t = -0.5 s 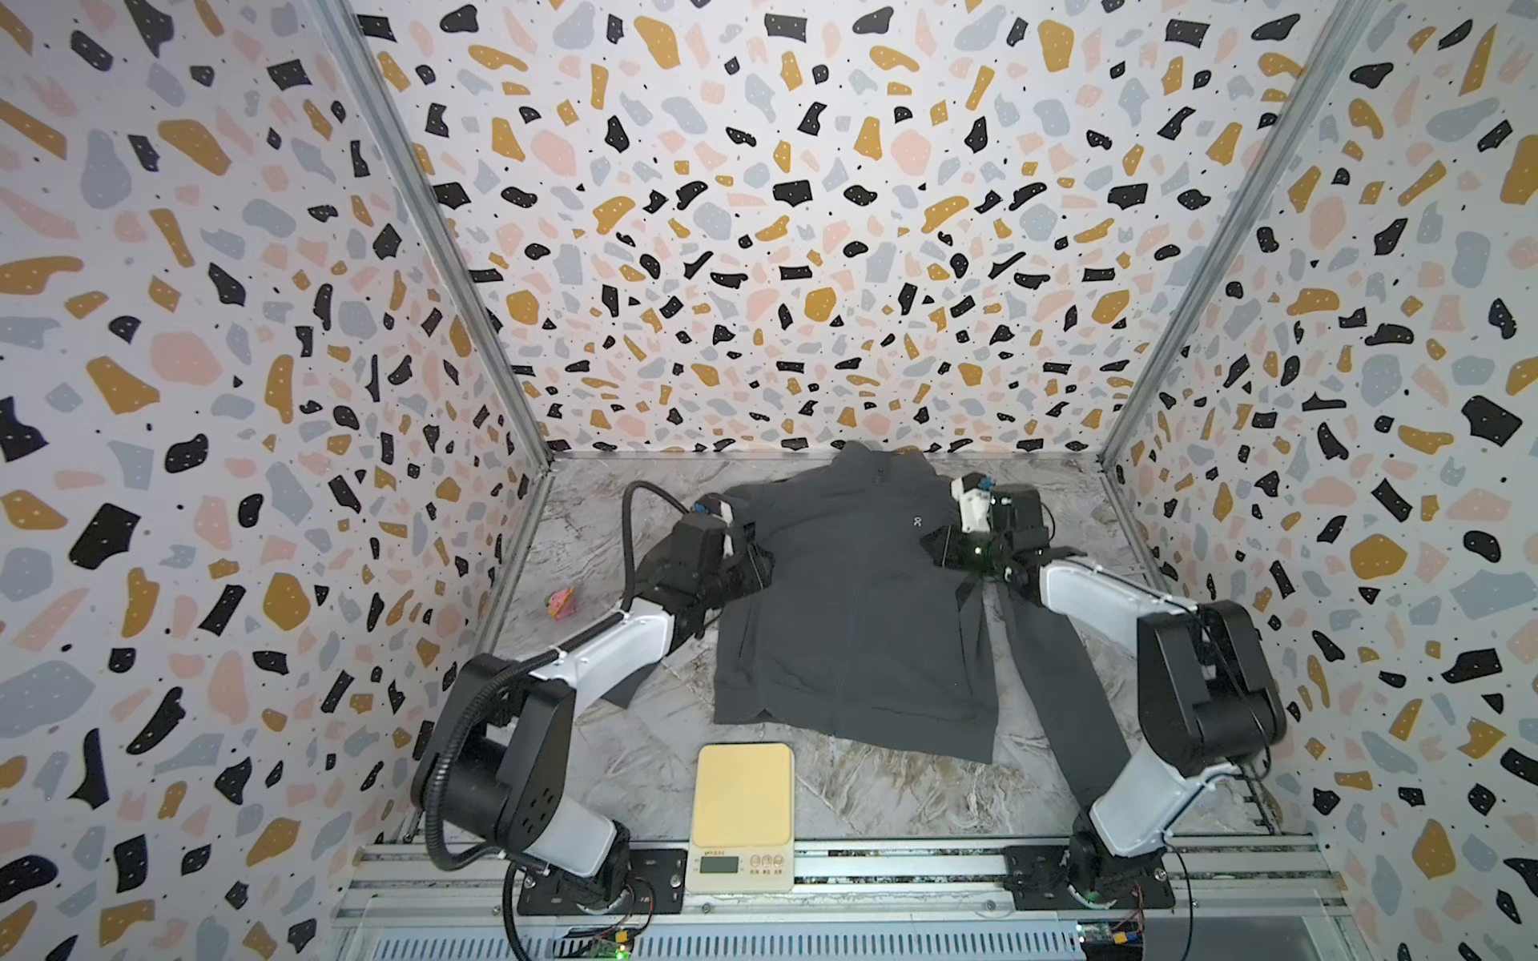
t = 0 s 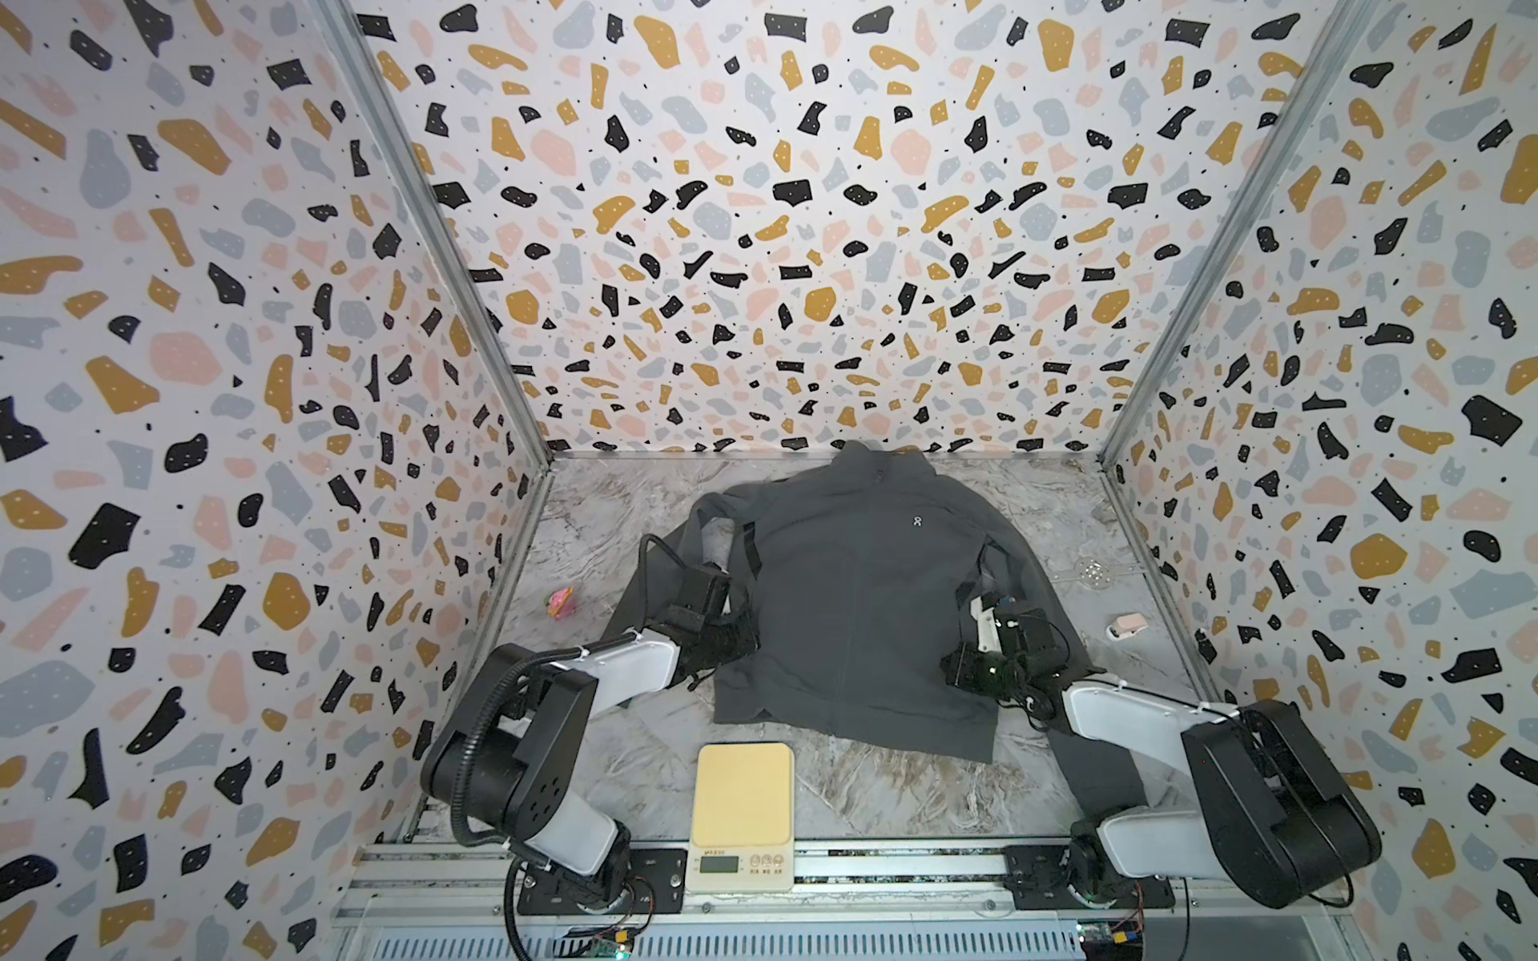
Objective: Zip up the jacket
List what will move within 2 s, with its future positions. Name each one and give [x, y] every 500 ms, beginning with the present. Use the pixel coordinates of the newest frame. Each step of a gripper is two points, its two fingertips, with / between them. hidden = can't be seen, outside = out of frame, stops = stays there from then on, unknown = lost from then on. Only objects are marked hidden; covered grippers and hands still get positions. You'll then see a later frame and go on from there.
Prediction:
left gripper: [755, 632]/[752, 646] [728, 637]/[726, 651] [646, 623]/[668, 653] [601, 603]/[641, 648] [628, 621]/[660, 627]
right gripper: [944, 661]/[944, 675] [988, 639]/[988, 653] [1004, 609]/[1004, 647] [1007, 616]/[1003, 654] [1007, 606]/[1000, 639]

